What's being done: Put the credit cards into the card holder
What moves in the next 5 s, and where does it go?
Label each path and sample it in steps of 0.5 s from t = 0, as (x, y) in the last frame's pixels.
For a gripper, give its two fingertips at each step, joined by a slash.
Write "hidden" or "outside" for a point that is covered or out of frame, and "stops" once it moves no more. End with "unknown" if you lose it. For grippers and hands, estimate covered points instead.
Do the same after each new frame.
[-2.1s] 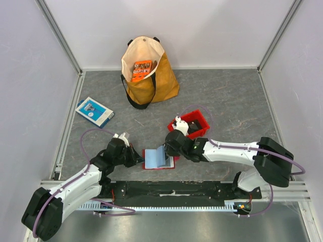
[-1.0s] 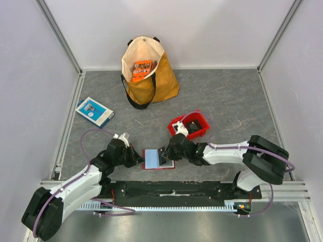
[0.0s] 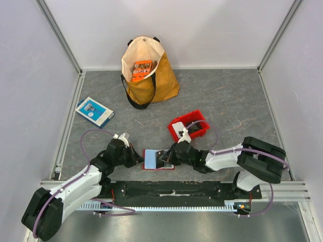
black credit card: (160, 159) (162, 156) (161, 157) (160, 158) (159, 158) (157, 159) (157, 159) (154, 159) (152, 159) stops
robot's right gripper: (160, 159)/(160, 159) (164, 155)/(164, 155) (161, 156)/(161, 156) (161, 157)/(161, 157) (159, 157)/(159, 157) (158, 158)/(158, 158) (156, 157)/(161, 159) (153, 157)/(159, 158) (153, 159)/(157, 159) (153, 158)/(156, 158) (159, 139)/(171, 138)

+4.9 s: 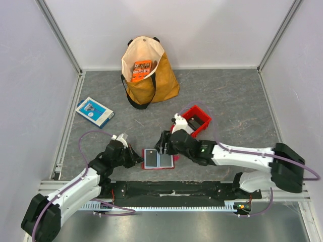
red plastic bin: (191, 124) (191, 124) (190, 126) (190, 126) (190, 126) (190, 127) (190, 127) (189, 129) (188, 130) stops
robot's right gripper: (156, 146)/(166, 145) (181, 121)/(195, 121) (180, 123)/(193, 122) (177, 126)/(188, 125) (178, 125)/(187, 125) (183, 124)/(187, 124) (186, 123)/(187, 123) (185, 123)/(186, 123) (183, 125)/(184, 125) stops

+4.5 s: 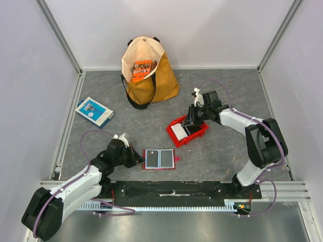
robot's right gripper: (182, 125)/(184, 125) (182, 126)/(183, 127) (181, 127)/(182, 127) (181, 127)/(182, 127) (181, 127)/(182, 127) (183, 127)/(184, 127) (183, 126)/(188, 127) (177, 128)/(183, 129) (177, 129)/(181, 130) (178, 130)/(180, 130) (180, 129)/(180, 129)

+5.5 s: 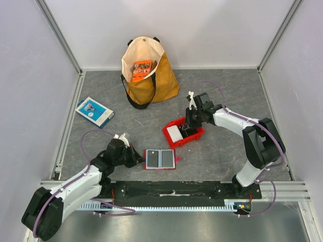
black credit card: (184, 131) (184, 130) (184, 117) (162, 144) (151, 149) (149, 148) (150, 148) hidden hidden (167, 156) (170, 159)
robot's right gripper: (183, 129)/(183, 129) (183, 129)/(183, 129) (184, 115)/(184, 115) (164, 141)/(164, 141) (152, 151)/(152, 151) (151, 149)/(151, 149) (151, 149)/(151, 149) (155, 149)/(155, 149) (161, 148)/(161, 148) (168, 148)/(168, 148) (171, 154)/(171, 154)

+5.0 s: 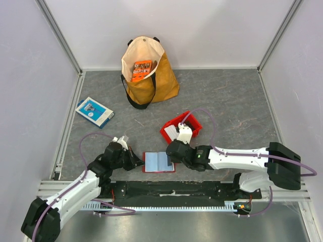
black credit card: (170, 159) (172, 161) (172, 161) (170, 161) (154, 159) (156, 155) (161, 159) (162, 161) (160, 161) (155, 162) (155, 162)
robot's right gripper: (171, 154)/(171, 154) (173, 156)/(173, 156) (174, 156)/(174, 156) (171, 157)/(171, 157) (157, 155)/(157, 155) (155, 150)/(155, 150) (164, 158)/(164, 158) (164, 158)/(164, 158) (162, 159)/(162, 159) (157, 159)/(157, 159) (161, 159)/(166, 160)

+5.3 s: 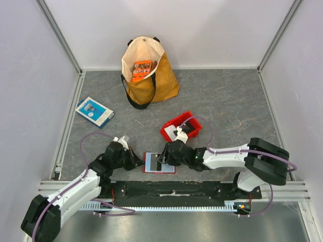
robot's right gripper: (159, 159)/(165, 160) (152, 163)/(157, 163) (151, 161)/(158, 160) (168, 124)/(182, 123) (168, 128)/(181, 125) (166, 134)/(177, 131) (168, 132)/(176, 130) (171, 130)/(174, 130) (171, 130)/(174, 129) (172, 129)/(174, 129) (169, 131)/(177, 130)

